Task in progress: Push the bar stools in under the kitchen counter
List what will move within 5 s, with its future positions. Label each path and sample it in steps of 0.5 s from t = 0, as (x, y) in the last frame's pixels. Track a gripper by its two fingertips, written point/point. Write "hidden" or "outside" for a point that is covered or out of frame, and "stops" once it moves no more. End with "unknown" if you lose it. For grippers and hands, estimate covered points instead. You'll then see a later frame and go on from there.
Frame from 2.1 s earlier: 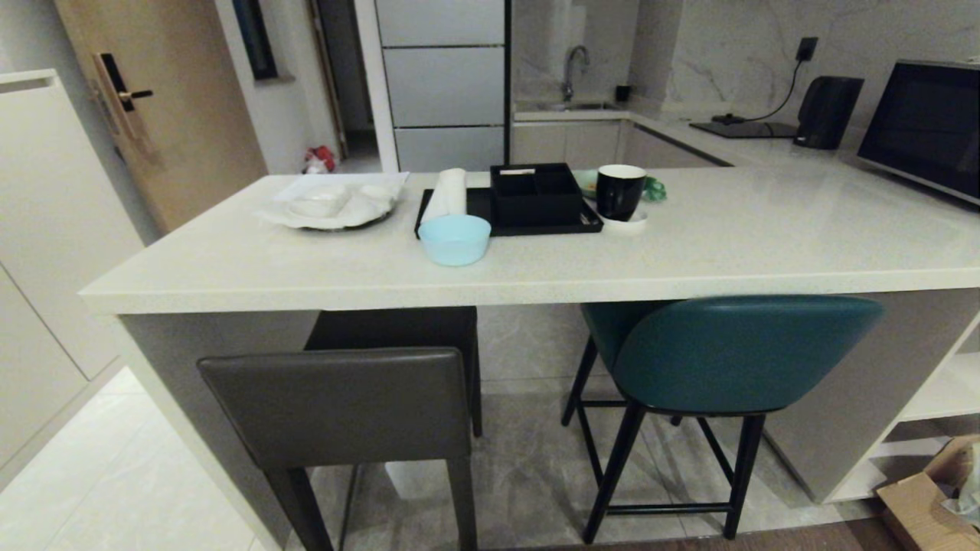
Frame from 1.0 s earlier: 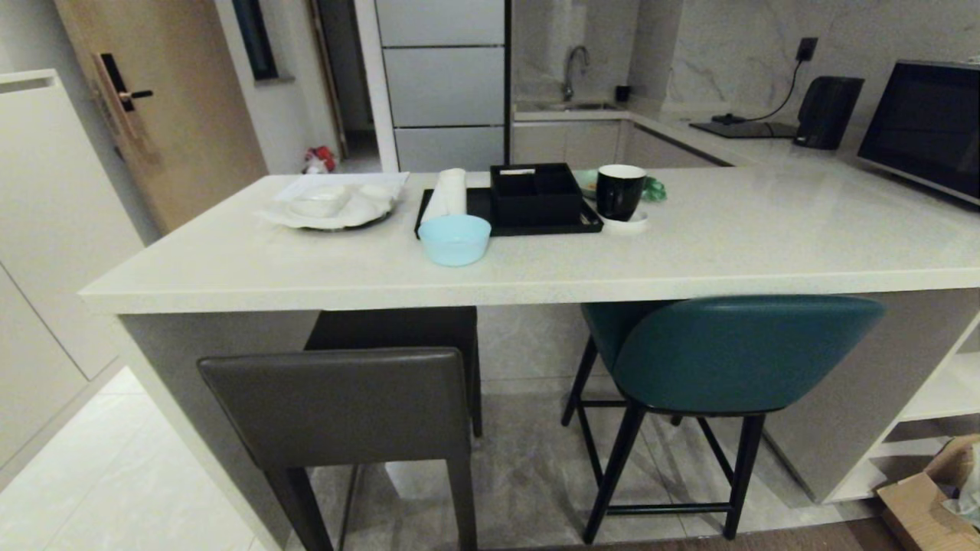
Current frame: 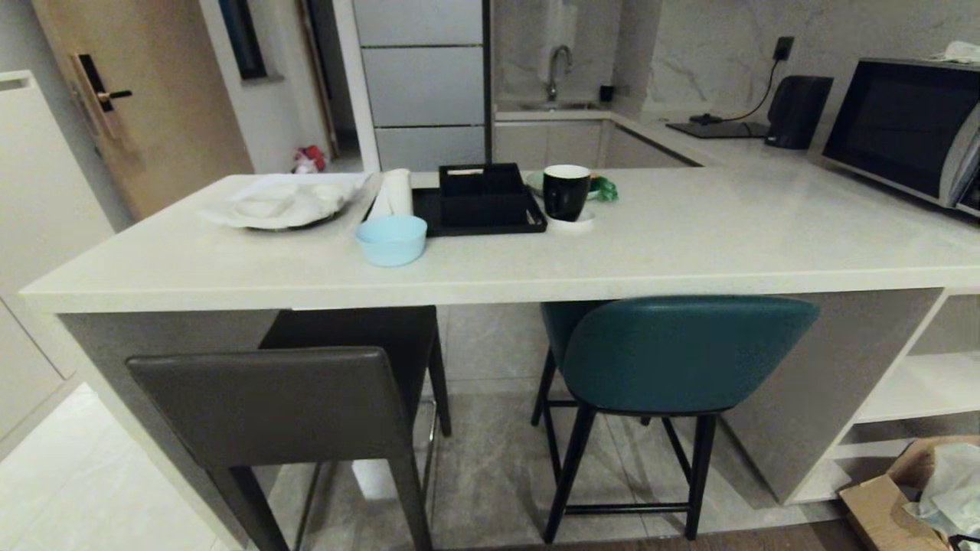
teal bar stool: (658, 390) (612, 391) (567, 391) (521, 392) (493, 392) (493, 392) (493, 392) (493, 392) (493, 392) (493, 369) (494, 355)

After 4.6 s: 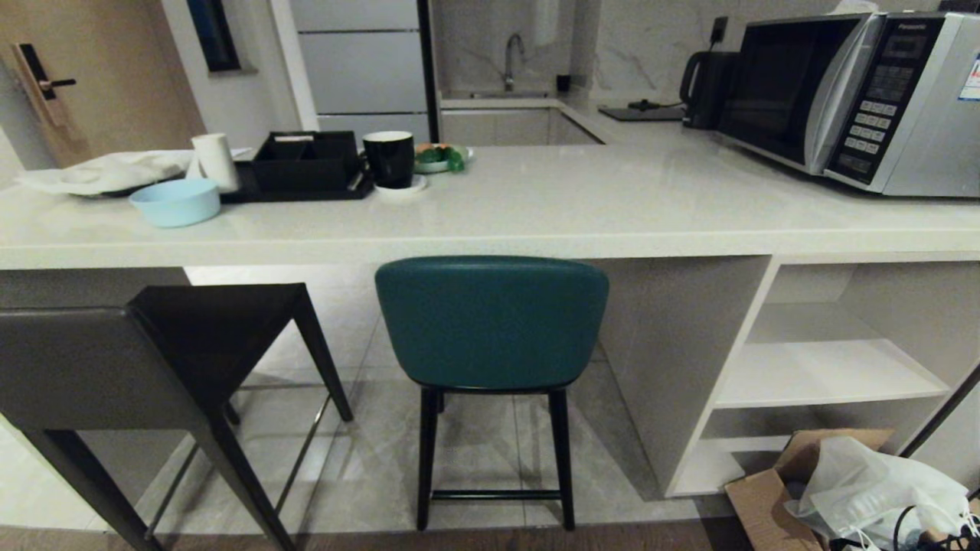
teal bar stool: (493, 364) (494, 353) (494, 341) (496, 365) (499, 413) (501, 432) stops
robot's left gripper: outside outside outside outside outside outside outside outside outside (115, 428)/(118, 428) (219, 401)/(222, 401)
robot's right gripper: outside outside outside outside outside outside outside outside outside (926, 493)/(927, 492) (828, 518)/(829, 517)

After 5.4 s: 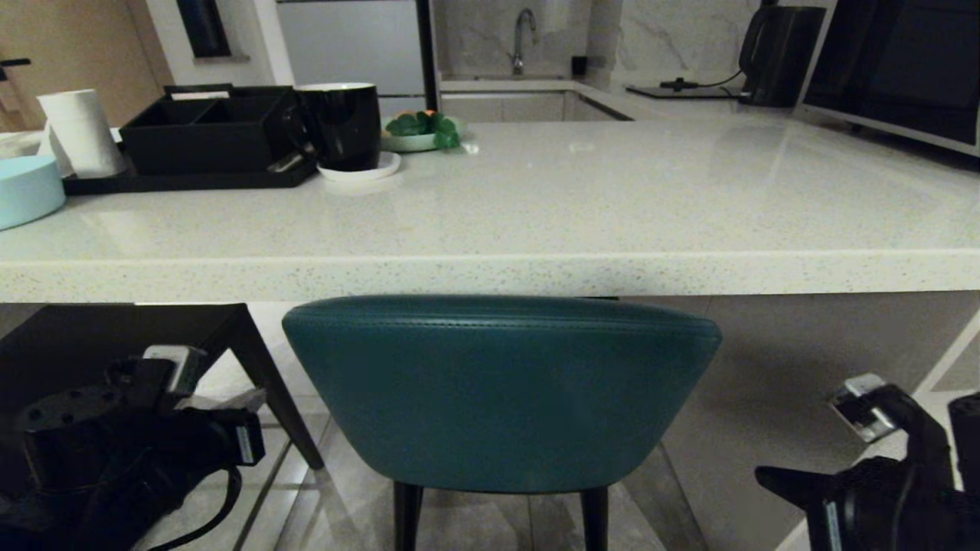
teal bar stool: (501, 432) (501, 432) (501, 432) (501, 432) (502, 433) (504, 441) (506, 450) (516, 463) (524, 470) (519, 471) (514, 470)
robot's left gripper: (263, 384)/(265, 385) (288, 338)/(291, 338) (298, 311)/(301, 311) (313, 290)/(315, 290) (337, 289)/(339, 289) (339, 316)/(341, 315) (351, 348)/(354, 348) (355, 370)/(357, 370) (358, 380)/(360, 380) (353, 387)/(356, 387) (349, 384)/(352, 384)
robot's right gripper: (754, 462)/(755, 462) (697, 423)/(699, 423) (676, 379)/(678, 379) (671, 340)/(672, 341) (647, 332)/(648, 333) (644, 351)/(645, 351) (650, 362)/(652, 362) (645, 376)/(646, 376) (654, 408)/(655, 409) (646, 405)/(648, 405) (641, 397)/(642, 397)

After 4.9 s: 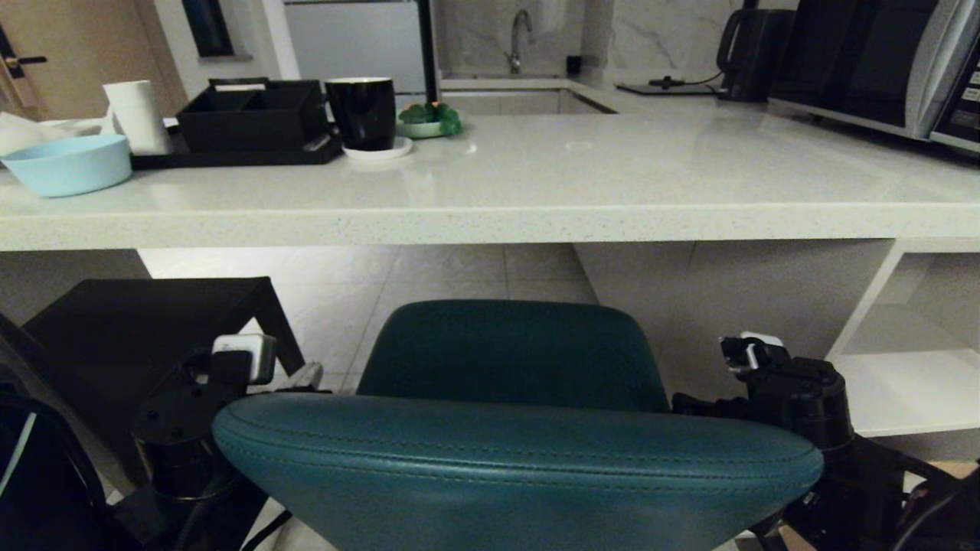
robot's left gripper: (349, 385)/(352, 385) (348, 385)/(351, 385) (348, 385)/(350, 385) (349, 384)/(351, 384) (346, 385)/(348, 385) (313, 369)/(315, 369) (274, 346)/(276, 345) (261, 355)/(264, 355) (277, 342)/(280, 342) (285, 327)/(288, 327) (289, 329)/(292, 330)
robot's right gripper: (641, 397)/(643, 397) (642, 398)/(643, 398) (644, 399)/(646, 399) (645, 398)/(647, 398) (649, 398)/(651, 398) (717, 362)/(719, 362) (774, 368)/(775, 368) (828, 428)/(830, 428) (799, 429)/(801, 428) (748, 422)/(749, 422) (713, 402)/(715, 402)

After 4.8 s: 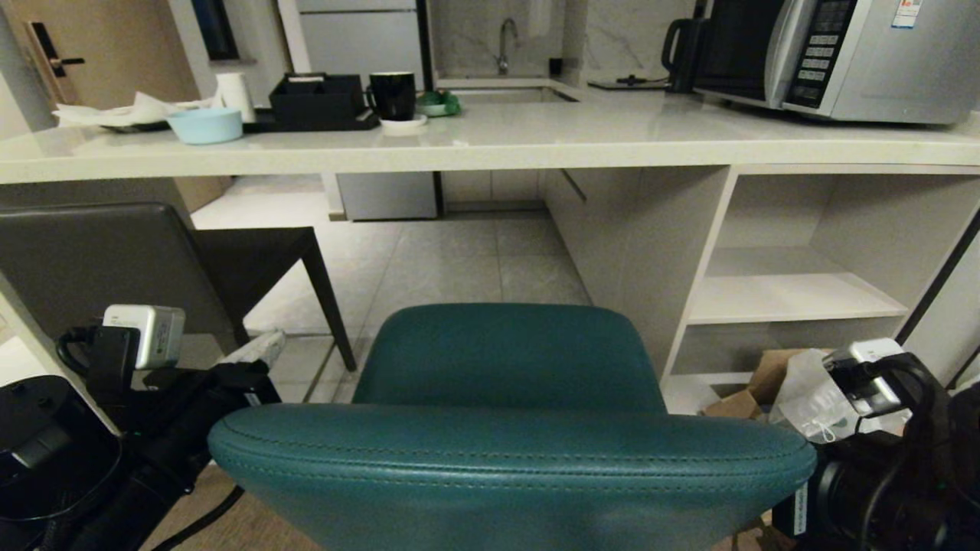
teal bar stool: (510, 474) (499, 460) (488, 446) (479, 435) stops
robot's left gripper: (291, 331)/(293, 331) (286, 324)/(288, 324) (289, 316)/(292, 317) (322, 306)/(325, 307) (293, 318)/(296, 318) (223, 268)/(226, 268) (17, 254)/(21, 254) outside outside outside outside
robot's right gripper: (729, 417)/(731, 417) (691, 384)/(692, 384) (678, 356)/(680, 356) (689, 341)/(691, 341) (699, 342)/(700, 342) (772, 315)/(774, 315) outside outside outside outside outside

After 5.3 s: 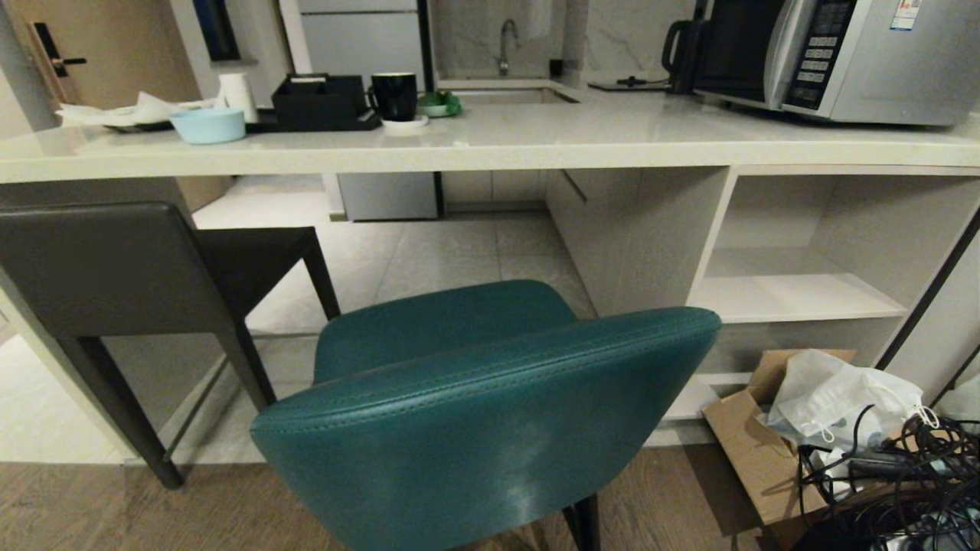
teal bar stool: (475, 436) (475, 436) (475, 436) (482, 420) (489, 403) (508, 390) (573, 386) (634, 384) (691, 383) (743, 384) (770, 383)

